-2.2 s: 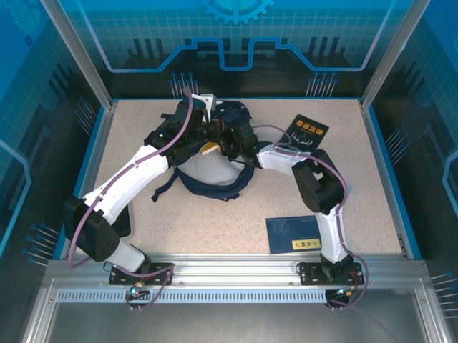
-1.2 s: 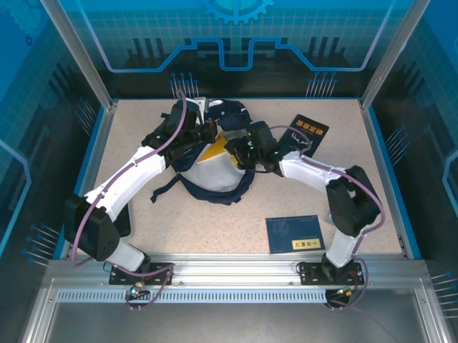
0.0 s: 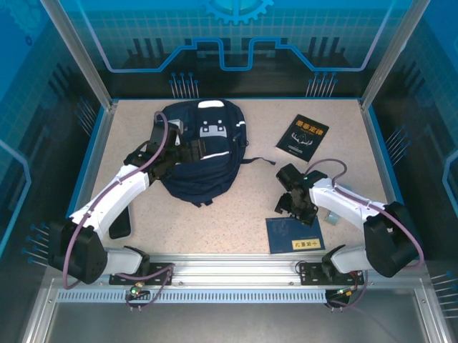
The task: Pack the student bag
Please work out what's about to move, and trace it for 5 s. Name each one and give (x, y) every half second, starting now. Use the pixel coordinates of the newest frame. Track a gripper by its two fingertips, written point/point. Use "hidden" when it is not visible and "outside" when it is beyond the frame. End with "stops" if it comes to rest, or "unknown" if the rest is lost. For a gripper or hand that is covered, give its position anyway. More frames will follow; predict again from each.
blue book with yellow label: (294, 234) (294, 234) (261, 218) (251, 213) (253, 214) (261, 208) (265, 206) (265, 206) (264, 205) (263, 205) (263, 201)
robot's left gripper: (174, 150)/(199, 147) (176, 151)/(201, 149) (183, 155)/(206, 152) (195, 162)/(215, 158) (207, 168)/(225, 166) (217, 174)/(235, 172) (242, 190)/(257, 190) (248, 199)/(258, 200) stops
robot's right gripper: (283, 213)/(302, 221) (279, 213)/(297, 222) (249, 199)/(266, 204) (247, 196)/(258, 199) (248, 220)/(252, 220) (268, 206)/(280, 208) (272, 208)/(288, 214) (271, 207)/(283, 212) (272, 206)/(282, 211) (275, 204)/(280, 206) (278, 204)/(278, 204)

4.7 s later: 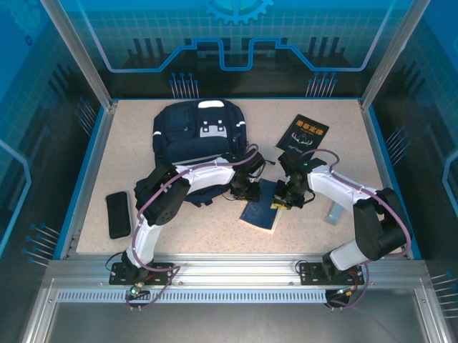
blue book with yellow label: (263, 205) (263, 199) (246, 175) (237, 162) (234, 154) (228, 140) (220, 128) (217, 126) (215, 126) (240, 141) (276, 149)
robot's left gripper: (248, 201)/(255, 202) (241, 185)/(257, 184) (220, 169)/(237, 161) (223, 160)/(234, 153) (223, 151)/(224, 150) (218, 139)/(219, 138) (209, 128)/(209, 126) (207, 126)/(208, 124) (206, 129)/(206, 126) (200, 151)/(211, 136) (194, 157)/(214, 159)
robot's right gripper: (277, 205)/(279, 206) (275, 196)/(275, 196) (258, 171)/(258, 171) (250, 160)/(250, 160) (250, 154)/(251, 154) (248, 139)/(258, 149) (245, 136)/(252, 155) (228, 128)/(233, 148) (231, 130)/(231, 134) (251, 142)/(252, 143) (283, 152)/(284, 153)

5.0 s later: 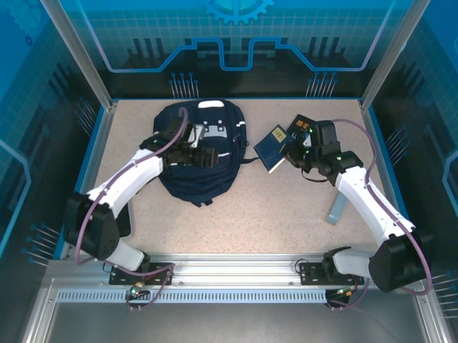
navy blue backpack: (200, 150) (200, 150) (200, 150) (200, 149) (198, 147) (199, 145) (207, 147) (212, 150) (214, 151) stops
blue book with yellow label: (276, 149) (283, 153) (285, 155) (285, 157) (284, 158) (284, 159) (265, 161) (241, 164) hidden hidden hidden
robot's left gripper: (194, 157)/(214, 159) (199, 162)/(213, 171) (200, 163)/(213, 175) (196, 162)/(208, 175) (198, 164)/(204, 172) (204, 147)/(205, 148) (210, 131)/(211, 131) (216, 132)/(217, 132) stops
robot's right gripper: (283, 152)/(284, 153) (289, 157)/(291, 158) (292, 160)/(293, 161) (291, 163)/(293, 164) (290, 163)/(292, 165) (290, 163)/(292, 165) (276, 163)/(277, 164) (249, 165)/(250, 166) (234, 157)/(235, 159) (217, 146)/(222, 153) (228, 155)/(235, 164)

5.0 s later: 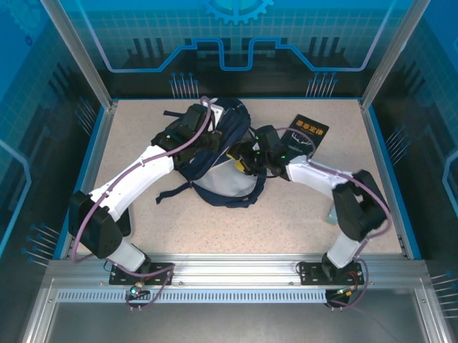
navy blue backpack: (216, 153) (208, 163) stops
black book with orange title: (303, 138) (303, 138) (303, 138) (303, 138) (303, 161) (298, 181) (290, 191) (287, 194) stops
robot's left gripper: (215, 133)/(216, 134) (200, 147)/(210, 154) (193, 145)/(218, 152) (193, 148)/(219, 152) (195, 149)/(220, 153) (202, 153)/(226, 155) (232, 170)/(253, 171) (258, 198)/(271, 197) (266, 198)/(275, 198) stops
robot's right gripper: (228, 155)/(235, 164) (287, 156)/(297, 164) (279, 135)/(294, 143) (276, 140)/(291, 148) (286, 167)/(301, 175) (275, 194)/(291, 203) (286, 192)/(302, 201) (299, 192)/(312, 198) (297, 196)/(309, 200) (295, 197)/(305, 200) (295, 193)/(299, 194)

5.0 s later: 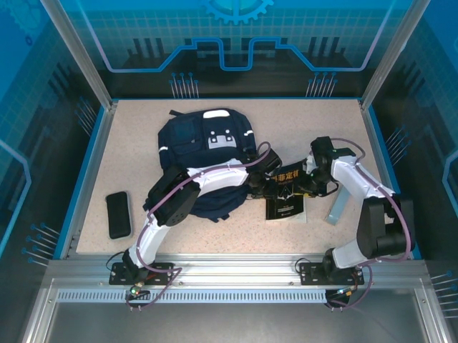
black book with orange title: (286, 192) (293, 186) (258, 175) (227, 169) (217, 180) (217, 180) (224, 177) (225, 177) (222, 150) (217, 132) (216, 126)
robot's left gripper: (265, 198)/(272, 199) (260, 184)/(277, 184) (233, 167)/(252, 159) (189, 156)/(206, 142) (189, 180)/(205, 167) (195, 185)/(207, 174) (205, 178)/(213, 171) (210, 175)/(213, 171) (209, 155)/(210, 153) (206, 129)/(206, 127) (207, 130)/(207, 127)
robot's right gripper: (295, 193)/(300, 194) (299, 185)/(300, 185) (282, 166)/(282, 166) (232, 163)/(232, 163) (232, 174)/(242, 176) (234, 177)/(243, 179) (234, 178)/(241, 179) (234, 178)/(241, 178) (244, 162)/(259, 168) (238, 140)/(245, 159) (231, 132)/(233, 148)

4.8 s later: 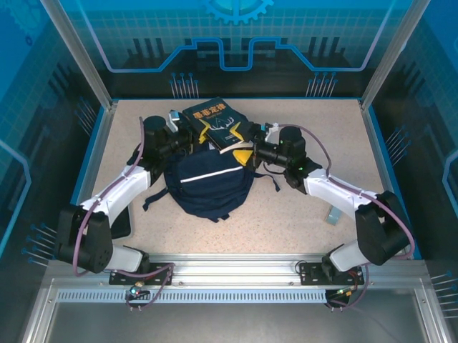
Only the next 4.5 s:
navy blue backpack: (208, 163) (208, 163) (208, 163) (208, 163) (208, 163) (209, 162) (212, 159) (216, 158) (223, 159) (224, 159)
black book with orange title: (216, 125) (216, 127) (243, 140) (271, 152) (292, 162) (289, 164) (280, 164) (262, 163) (238, 161) hidden
robot's left gripper: (208, 128)/(208, 126) (206, 131)/(206, 128) (201, 155)/(214, 142) (221, 168)/(241, 175) (221, 172)/(237, 185) (222, 173)/(232, 182) (228, 149)/(229, 150) (238, 137)/(238, 137) (240, 137)/(240, 137) (237, 132)/(237, 132)
robot's right gripper: (232, 131)/(234, 151) (234, 135)/(235, 142) (253, 144)/(255, 147) (298, 157)/(301, 160) (298, 166)/(301, 168) (297, 166)/(300, 168) (297, 166)/(300, 168) (269, 170)/(271, 172) (246, 163)/(248, 165) (233, 153)/(234, 156)

